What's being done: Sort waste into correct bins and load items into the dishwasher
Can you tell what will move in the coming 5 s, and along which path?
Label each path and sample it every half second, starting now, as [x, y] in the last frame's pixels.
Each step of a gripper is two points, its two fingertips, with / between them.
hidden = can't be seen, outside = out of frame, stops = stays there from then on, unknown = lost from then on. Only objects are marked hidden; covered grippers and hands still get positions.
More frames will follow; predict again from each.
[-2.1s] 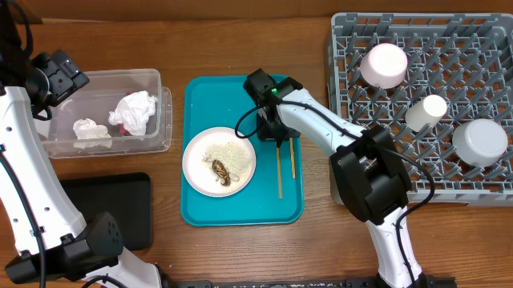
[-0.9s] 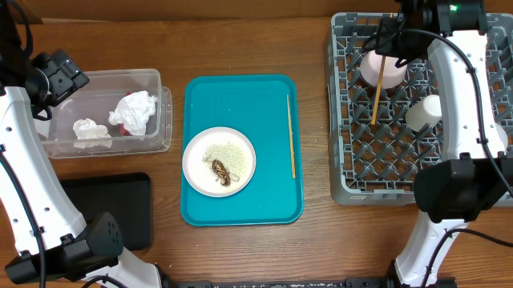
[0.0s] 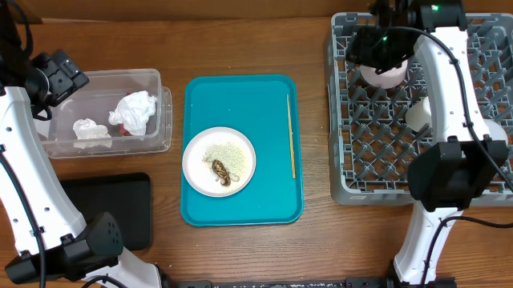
wooden chopstick: [291, 136] [291, 136] [291, 136] [289, 136] [283, 137] [316, 109] [360, 75] [394, 54] [368, 70] [358, 87] hidden
robot's right gripper: [345, 59]/[358, 62] [297, 83]/[314, 84] [281, 123]/[295, 123] [281, 129]/[294, 129] [280, 132]/[286, 132] [285, 118]/[286, 118] [337, 57]/[337, 57] [394, 48]/[394, 48] [366, 67]/[366, 67] [352, 76]/[363, 77] [321, 83]/[349, 85]

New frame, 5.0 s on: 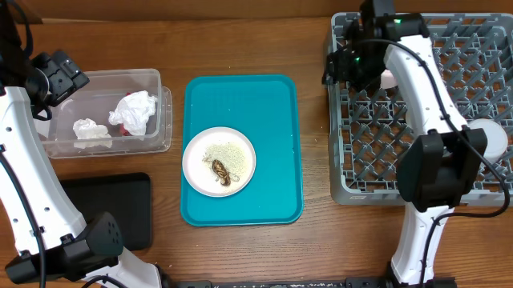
robot's left gripper: [33, 116]/[76, 82] [33, 116]/[76, 82] [33, 116]/[76, 82] [33, 116]/[76, 82] [33, 116]/[76, 82] [37, 113]/[79, 79] [140, 89]/[175, 66] [216, 118]/[263, 114] [237, 133]/[276, 129] [241, 149]/[273, 144] [240, 150]/[270, 147]
robot's right gripper: [321, 83]/[349, 85] [267, 102]/[299, 101] [259, 116]/[297, 112] [377, 63]/[422, 71] [456, 65]/[493, 93] [463, 65]/[497, 96] stops

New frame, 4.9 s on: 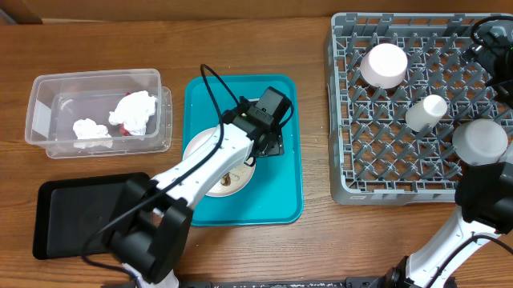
pale pink plate: [219, 162] [219, 162] [219, 162] [221, 160] [222, 155] [216, 153] [194, 158] [157, 165] [119, 171] [104, 176] [101, 181]
white rice: [225, 160] [225, 160] [225, 160] [227, 159] [227, 153] [222, 151] [200, 156] [163, 164] [126, 171] [107, 180] [99, 188]
robot's left gripper: [241, 147]/[271, 144] [242, 150]/[270, 149] [247, 153]/[268, 153] [254, 153]/[260, 153] [253, 155]/[254, 155] [255, 146]/[255, 146] [238, 151]/[238, 151] [201, 140]/[201, 140] [147, 138]/[147, 138] [130, 142]/[130, 142] [120, 145]/[120, 144]

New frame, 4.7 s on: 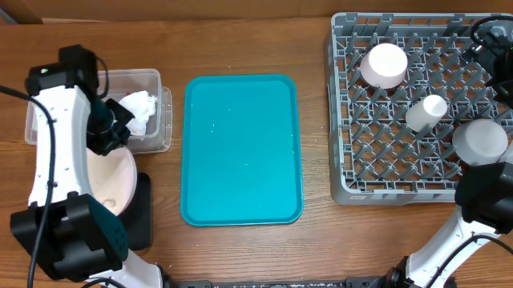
pale pink plate: [100, 178] [101, 183] [99, 187] [100, 190] [106, 192] [106, 188] [105, 186] [105, 186] [110, 179] [141, 158] [200, 128]
white rice: [101, 184] [97, 191] [93, 199] [91, 203] [93, 205] [95, 206] [97, 207] stops
brown food scrap: hidden [95, 212] [94, 214] [96, 217] [100, 221] [93, 224] stops
robot's left gripper: [124, 145]/[124, 144] [116, 145]/[116, 145] [103, 151]/[104, 151] [101, 151]/[101, 151] [102, 159]/[102, 159] [97, 158]/[97, 158] [90, 156]/[90, 156] [90, 156]/[90, 155] [92, 156]/[92, 156] [130, 129]/[130, 129] [235, 118]/[235, 118]

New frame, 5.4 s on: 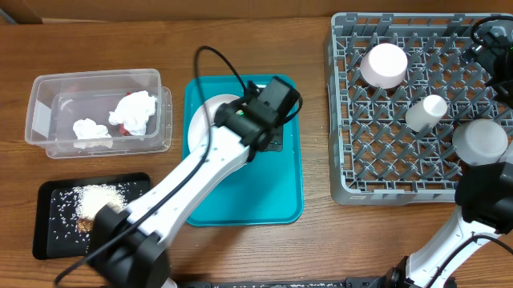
pale pink plate: [224, 130] [229, 144] [234, 157] [235, 158] [235, 158] [235, 158] [235, 158] [235, 158] [239, 150] [297, 73] [365, 27]
robot's left gripper: [259, 134]/[259, 134] [259, 152]/[274, 152] [225, 128]/[247, 126] [86, 129]/[123, 100] [61, 138]/[98, 107] stops
robot's right gripper: [463, 65]/[497, 96] [463, 65]/[497, 96] [463, 65]/[497, 96] [456, 64]/[489, 95] [345, 70]/[380, 85] [267, 101]/[297, 99] [259, 148]/[280, 148] [258, 159]/[270, 160] [271, 158]/[272, 158] [331, 76]/[331, 76] [436, 34]/[436, 34]

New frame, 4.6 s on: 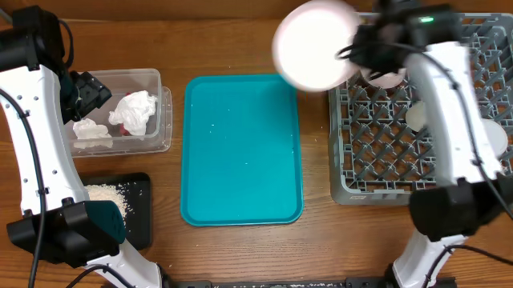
pale pink plate: [317, 46] [382, 20] [375, 25] [362, 33] [358, 38] stops
robot's right gripper: [370, 55]/[370, 55] [441, 30]/[441, 30] [416, 40]/[416, 40] [402, 45]/[402, 45] [350, 54]/[377, 54] [357, 41]/[408, 54] [353, 109]/[408, 120] [344, 153]/[395, 166] [337, 152]/[386, 165] [331, 143]/[377, 148] [347, 153]/[383, 151]

